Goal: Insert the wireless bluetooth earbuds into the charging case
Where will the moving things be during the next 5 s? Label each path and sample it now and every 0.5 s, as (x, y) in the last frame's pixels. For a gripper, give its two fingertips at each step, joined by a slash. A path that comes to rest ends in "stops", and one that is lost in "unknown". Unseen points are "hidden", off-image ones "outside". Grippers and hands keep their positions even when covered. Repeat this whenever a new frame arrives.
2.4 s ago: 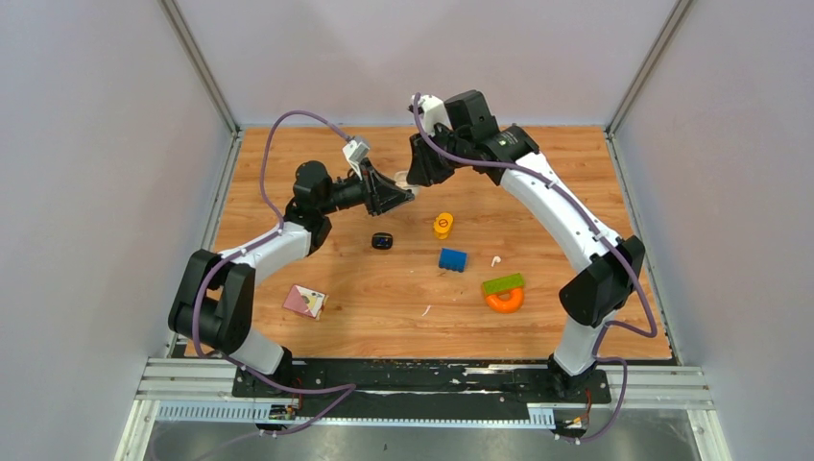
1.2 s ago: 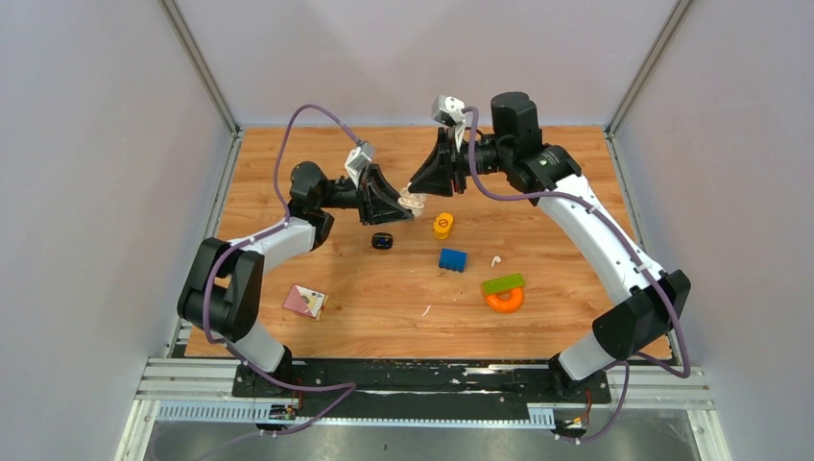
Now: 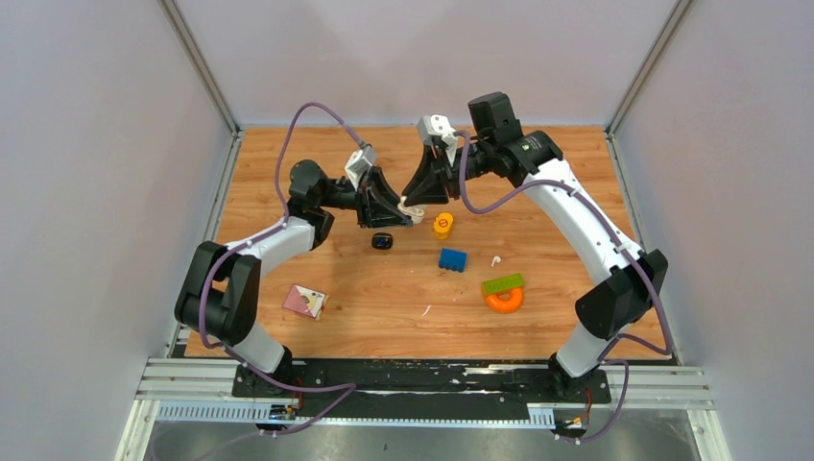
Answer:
white charging case: (412, 213) (413, 213) (413, 214) (413, 212) (413, 207) (413, 204) (413, 202) (412, 200) stops
robot's right gripper: (404, 203)/(402, 196) (403, 202)/(401, 195) (404, 206)/(402, 199) (405, 204)/(401, 185) (401, 196)/(402, 170) (399, 198)/(406, 173) (404, 199)/(412, 175) (408, 203)/(415, 179) (406, 200)/(414, 178) (409, 200)/(417, 178) (434, 194)/(440, 176)

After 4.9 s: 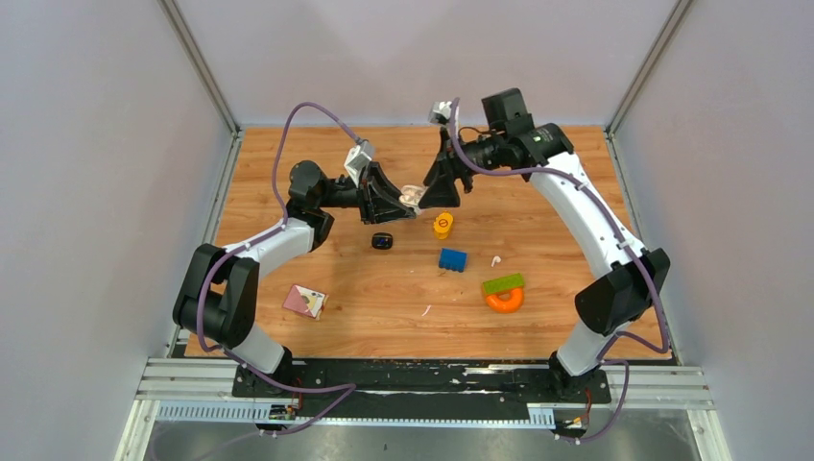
white charging case: (412, 197) (403, 189) (395, 192) (394, 194) (393, 195) (393, 195) (393, 194) (394, 188) (393, 197) (384, 196) (346, 152)
white earbud: (496, 261) (496, 261) (496, 261) (496, 261) (496, 261) (496, 261) (496, 261) (483, 258) (409, 291) (339, 309) (332, 312)
robot's left gripper: (418, 208)/(417, 214) (408, 198)/(408, 203) (398, 199)/(398, 204) (396, 205)/(397, 210) (396, 204)/(397, 209) (395, 205)/(397, 209) (395, 205)/(397, 209) (398, 197)/(399, 202) (396, 207)/(398, 212) (389, 211)/(391, 217) (352, 159)/(356, 163)
robot's right gripper: (421, 203)/(425, 182) (488, 238)/(494, 224) (504, 256)/(502, 244) (505, 258)/(497, 245) (504, 263)/(494, 251) (500, 266)/(492, 257) (501, 266)/(497, 261) (495, 257)/(493, 252) (470, 250)/(470, 249) (455, 241)/(456, 236) (387, 264)/(386, 258)

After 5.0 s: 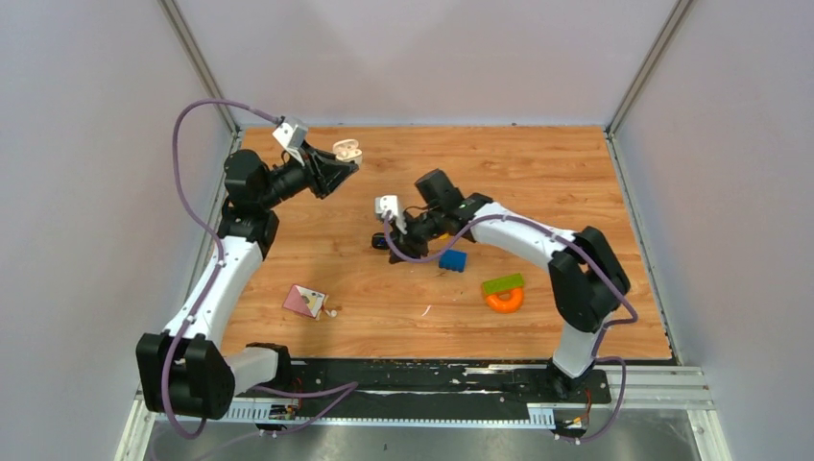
white charging case: (347, 153) (332, 144) (331, 155) (331, 160) (331, 162) (336, 161) (366, 193) (395, 213) (395, 216) (375, 202) (363, 196)
white earbud: (332, 312) (332, 312) (332, 312) hidden hidden hidden (429, 242) (431, 258) (429, 308) (427, 323) (427, 323)
robot's left gripper: (353, 161)/(357, 165) (337, 152)/(343, 157) (336, 163)/(342, 168) (336, 169)/(342, 174) (336, 170)/(342, 175) (340, 168)/(346, 173) (366, 194)/(370, 200) (399, 221)/(402, 228) (402, 227)/(406, 232) (377, 208)/(382, 213) (365, 203)/(370, 207)
robot's right gripper: (389, 261)/(389, 255) (343, 313)/(340, 304) (342, 318)/(334, 307) (338, 325)/(330, 314) (329, 322)/(325, 317) (366, 296)/(364, 290) (423, 240)/(424, 239) (422, 226)/(423, 227) (431, 212)/(432, 213) (443, 272)/(444, 266) (434, 315)/(430, 301)

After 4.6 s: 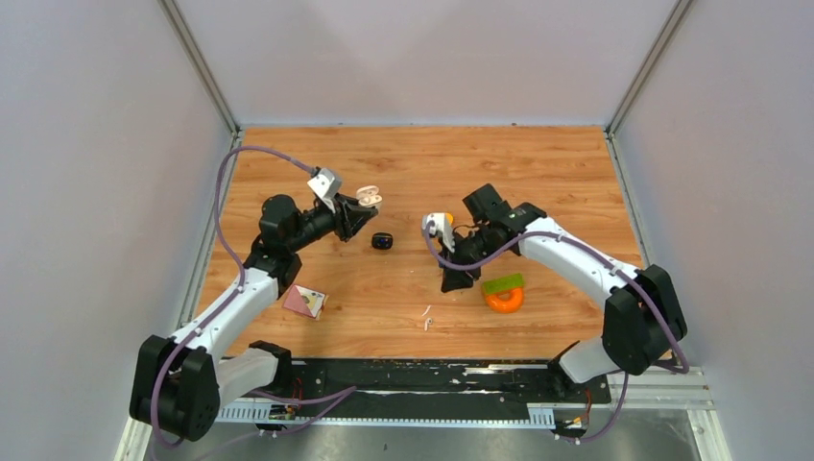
white charging case: (369, 197) (361, 195) (359, 192) (358, 192) (357, 191) (356, 191) (356, 193) (356, 194) (356, 194) (364, 200) (378, 212)
robot's left gripper: (372, 205)/(377, 209) (364, 202)/(369, 206) (362, 200)/(368, 205) (362, 200)/(367, 204) (361, 199)/(366, 203) (360, 197)/(365, 202) (360, 200)/(365, 204) (360, 200)/(365, 204) (360, 200)/(365, 204) (364, 202)/(369, 206) (383, 221)/(387, 225)
robot's right gripper: (441, 291)/(442, 281) (431, 318)/(425, 304) (432, 327)/(424, 314) (427, 328)/(421, 317) (428, 327)/(423, 317) (435, 326)/(429, 316) (434, 326)/(428, 316) (430, 327)/(425, 316) (429, 325)/(425, 317) (437, 310)/(435, 304) (416, 236)/(414, 229)

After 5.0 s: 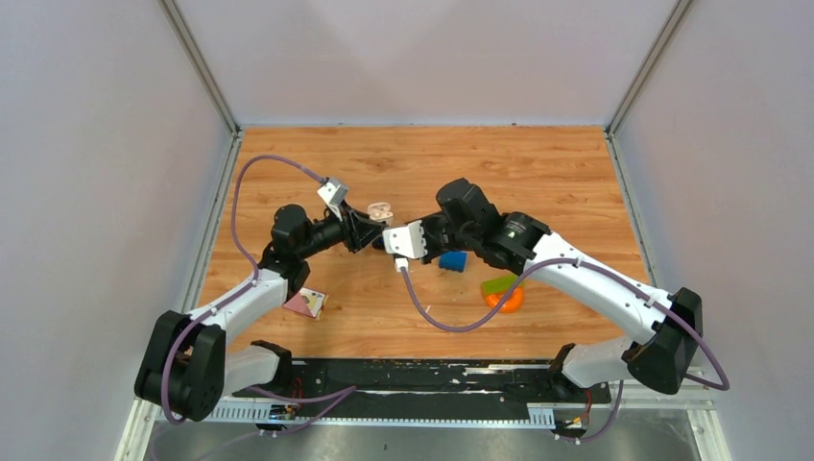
white charging case: (379, 213) (388, 217) (389, 215) (389, 214) (389, 213) (389, 213) (390, 211) (386, 206) (356, 187) (343, 187) (344, 188)
robot's left gripper: (384, 222)/(388, 225) (396, 226)/(399, 230) (398, 225)/(400, 229) (398, 225)/(401, 229) (398, 223)/(401, 227) (398, 222)/(401, 226) (397, 221)/(400, 224) (395, 217)/(398, 221) (361, 194)/(366, 198) (346, 195)/(352, 199) (347, 196)/(353, 199)
robot's right gripper: (415, 233)/(414, 227) (406, 210)/(405, 204) (405, 208)/(404, 202) (404, 208)/(403, 202) (403, 209)/(401, 203) (402, 210)/(400, 205) (404, 216)/(400, 207) (414, 201)/(415, 184) (427, 231)/(429, 226) (416, 249)/(426, 243) (423, 256)/(431, 252)

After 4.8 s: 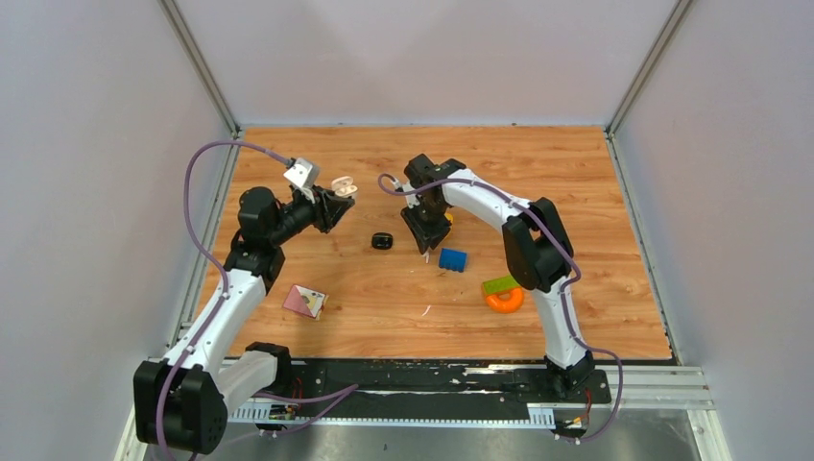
white charging case: (343, 187) (345, 188) (345, 185) (346, 186) (346, 186) (347, 186) (351, 188) (360, 187) (373, 180) stops
white earbud: (426, 256) (426, 256) (426, 256) (426, 256) (426, 256) (426, 256) (422, 242) hidden (390, 159) (386, 165) (384, 170)
robot's left gripper: (347, 195)/(352, 199) (347, 195)/(353, 199) (348, 192)/(354, 196) (349, 194)/(355, 198) (350, 193)/(355, 197) (351, 194)/(356, 197) (354, 196)/(359, 199) (363, 193)/(367, 197) (381, 190)/(384, 194) stops
robot's right gripper: (423, 252)/(431, 248) (423, 259)/(430, 255) (425, 259)/(430, 256) (424, 260)/(430, 256) (423, 260)/(431, 255) (425, 257)/(430, 253) (420, 245)/(425, 241) (424, 200)/(430, 195) (394, 162)/(399, 155) (382, 170)/(386, 163) (384, 177)/(388, 170)

